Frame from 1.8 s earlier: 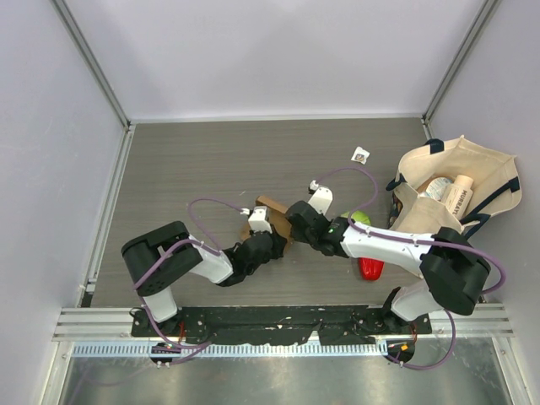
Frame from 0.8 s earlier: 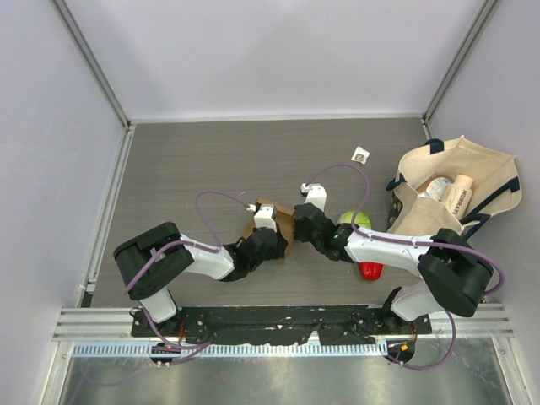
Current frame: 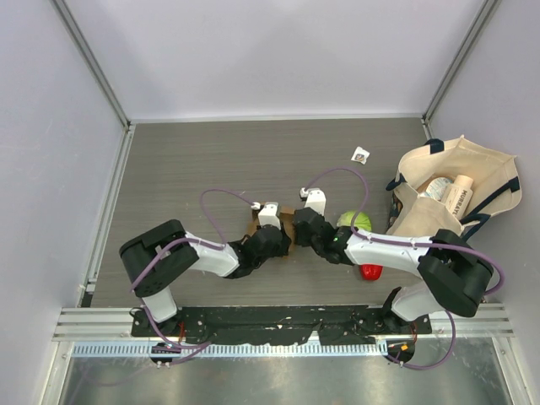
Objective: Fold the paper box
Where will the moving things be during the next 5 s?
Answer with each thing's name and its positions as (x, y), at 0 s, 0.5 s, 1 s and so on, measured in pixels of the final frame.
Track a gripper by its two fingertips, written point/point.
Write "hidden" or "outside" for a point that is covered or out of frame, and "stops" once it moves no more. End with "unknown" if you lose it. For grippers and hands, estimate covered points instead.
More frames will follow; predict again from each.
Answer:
brown paper box: (269, 232) (267, 235) (265, 236) (264, 237) (265, 239) (262, 239) (259, 239) (258, 238) (259, 238) (258, 236) (257, 241)
robot's left gripper: (288, 239)/(290, 239) (285, 239)/(289, 239) (281, 238)/(282, 238) (285, 242)/(285, 242) (283, 238)/(284, 238) (274, 231)/(277, 231) (270, 235)/(273, 236) (277, 240)/(279, 240) stops
robot's right gripper: (296, 231)/(305, 230) (301, 232)/(309, 231) (298, 230)/(307, 228) (291, 234)/(302, 230) (293, 233)/(304, 229) (287, 239)/(293, 238) (282, 245)/(293, 243) (290, 239)/(300, 235) (285, 234)/(295, 230) (282, 229)/(289, 226) (278, 225)/(281, 224)

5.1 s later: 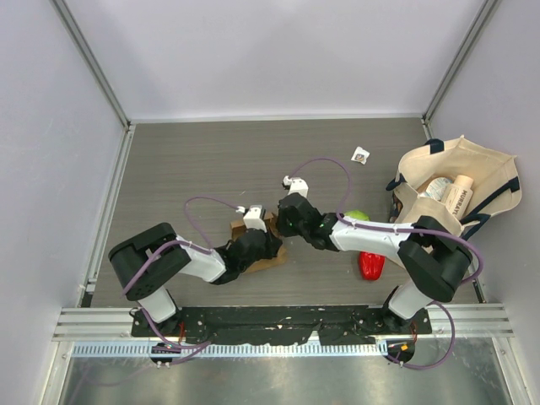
robot's left gripper: (280, 241)/(280, 241) (277, 242)/(278, 242) (267, 237)/(269, 238) (249, 249)/(249, 249) (247, 250)/(248, 250) (247, 250)/(248, 250) (244, 244)/(251, 245) (211, 242)/(226, 240) (217, 234)/(227, 234) (223, 230)/(226, 230) (227, 225)/(228, 225)
robot's right gripper: (277, 224)/(280, 224) (271, 231)/(277, 232) (270, 231)/(280, 230) (292, 217)/(300, 216) (279, 228)/(288, 224) (271, 230)/(281, 225) (279, 225)/(290, 218) (278, 225)/(289, 219) (278, 232)/(288, 226) (278, 229)/(289, 224) (283, 228)/(293, 223)

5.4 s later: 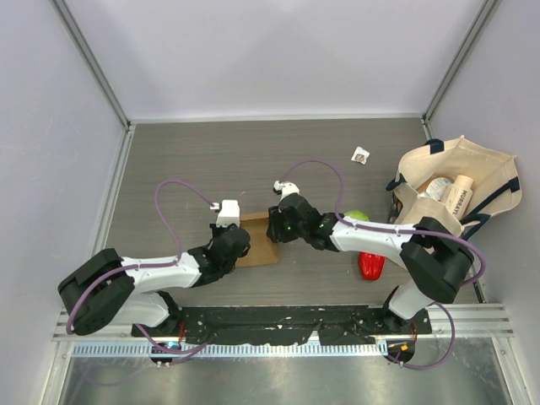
robot's left gripper: (229, 225)/(230, 225) (229, 225)/(230, 225) (225, 228)/(234, 228) (233, 231)/(238, 231) (269, 246)/(270, 246) (281, 240)/(281, 240) (282, 241)/(282, 241) (283, 243)/(284, 243) (263, 242)/(263, 242) (265, 247)/(265, 247) (269, 246)/(270, 246)
robot's right gripper: (268, 234)/(277, 231) (258, 233)/(268, 232) (277, 243)/(289, 240) (299, 222)/(311, 221) (296, 228)/(302, 227) (290, 228)/(295, 227) (284, 224)/(289, 223) (284, 226)/(289, 225) (281, 229)/(285, 228) (280, 234)/(284, 233) (280, 241)/(284, 240)

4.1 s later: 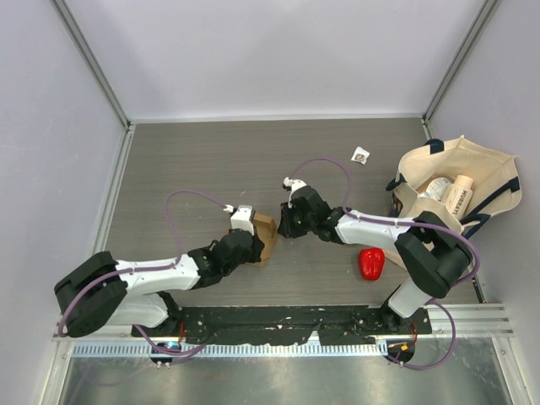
brown paper box: (254, 237) (253, 238) (251, 240) (251, 241) (250, 241) (249, 242) (249, 242) (248, 243) (251, 246) (257, 246) (263, 245)
robot's left gripper: (263, 243)/(263, 243) (266, 247)/(266, 247) (269, 246)/(269, 246) (269, 246)/(270, 246) (269, 246)/(270, 246) (269, 247)/(269, 247) (269, 247)/(269, 247) (269, 247)/(269, 247) (267, 247)/(268, 247) (247, 238)/(258, 239) (224, 241)/(239, 241)
robot's right gripper: (279, 231)/(283, 230) (281, 236)/(285, 235) (280, 240)/(284, 239) (272, 241)/(276, 240) (268, 238)/(272, 237) (264, 231)/(268, 230) (266, 231)/(272, 227) (262, 228)/(271, 222) (259, 224)/(260, 222) (268, 218)/(270, 217) (277, 222)/(279, 221)

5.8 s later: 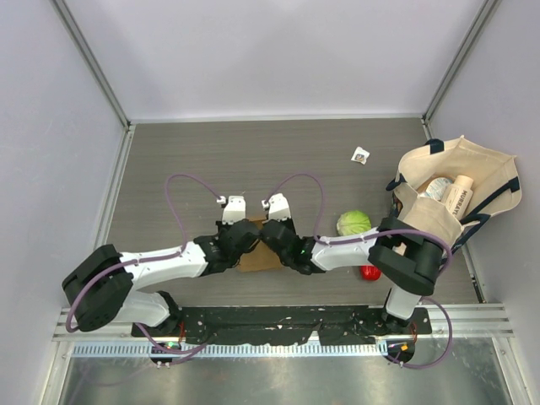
brown paper box: (259, 245) (257, 241) (265, 242) (267, 242) (267, 242) (267, 242) (266, 241) (264, 240) (264, 242) (264, 241) (248, 224)
robot's left gripper: (235, 232)/(237, 232) (240, 230)/(241, 230) (243, 230)/(244, 230) (244, 233)/(244, 233) (238, 235)/(253, 234) (245, 245)/(260, 247) (260, 260)/(275, 268) (268, 257)/(286, 274) (274, 258)/(283, 278) (273, 259)/(273, 260) (258, 223)/(258, 224)
robot's right gripper: (276, 223)/(279, 222) (280, 220)/(282, 220) (276, 222)/(290, 221) (294, 220)/(312, 214) (286, 229)/(303, 225) (286, 259)/(300, 260) (286, 251)/(292, 253) (286, 249)/(286, 249) (289, 255)/(289, 255) (287, 243)/(296, 247) (307, 191)/(329, 192)

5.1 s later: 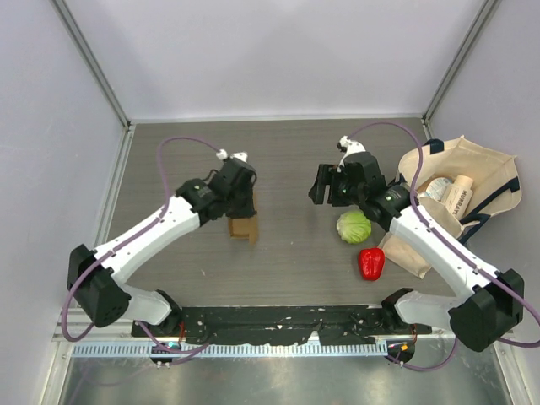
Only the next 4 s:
brown paper box: (243, 219) (238, 231) (237, 238) (236, 239) (249, 227) (259, 226) (265, 233) (269, 227) (269, 227)
robot's left gripper: (254, 212)/(254, 212) (239, 208)/(239, 208) (236, 215)/(236, 214) (234, 216)/(235, 214) (204, 217)/(219, 196) (199, 212)/(222, 202) (202, 211)/(227, 206) (204, 212)/(229, 211) (206, 213)/(232, 214)
robot's right gripper: (310, 194)/(333, 194) (269, 244)/(287, 229) (252, 235)/(265, 221) (249, 228)/(256, 221) (263, 214)/(264, 213) (276, 212)/(277, 210) (276, 212)/(284, 190) (288, 168)/(309, 150) (324, 107)/(349, 115)

